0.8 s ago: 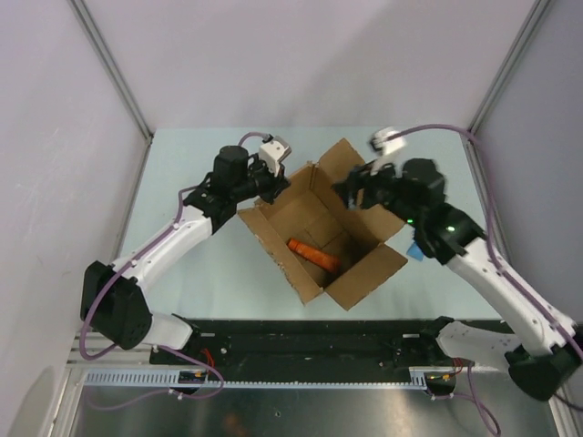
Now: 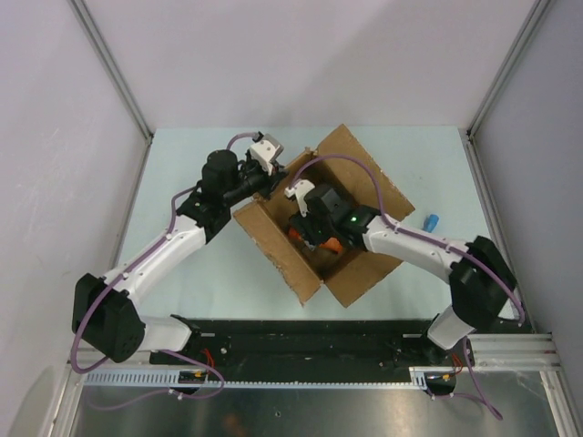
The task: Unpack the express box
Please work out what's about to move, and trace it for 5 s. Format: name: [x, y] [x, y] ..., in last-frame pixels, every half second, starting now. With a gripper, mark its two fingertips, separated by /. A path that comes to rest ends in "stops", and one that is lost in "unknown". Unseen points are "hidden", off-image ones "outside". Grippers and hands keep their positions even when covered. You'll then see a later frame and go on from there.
open cardboard box: [323, 220] [324, 219] [324, 217] [326, 213] [324, 213] [319, 215] [310, 207] [301, 200] [290, 198] stops
orange tube: [316, 240] [317, 244] [319, 243] [323, 242] [326, 236] [332, 228] [372, 195] [412, 161] [423, 211] [413, 226] [409, 228]
robot's left gripper: [287, 169]/[288, 170] [289, 171]/[290, 172] [289, 170]/[290, 171] [288, 170]/[290, 171] [287, 170]/[288, 171] [283, 169]/[284, 170] [286, 180]/[287, 180] [261, 182]/[263, 182] [238, 185]/[239, 185] [237, 185]/[238, 185] [229, 184]/[249, 183]
robot's right gripper: [305, 237]/[319, 225] [312, 242]/[326, 227] [317, 247]/[329, 233] [322, 244]/[334, 232] [319, 234]/[322, 230] [327, 225]/[329, 222] [337, 189]/[340, 187] [407, 141]/[415, 143] [426, 204]/[433, 208] [413, 221]/[420, 226] [414, 200]/[429, 210]

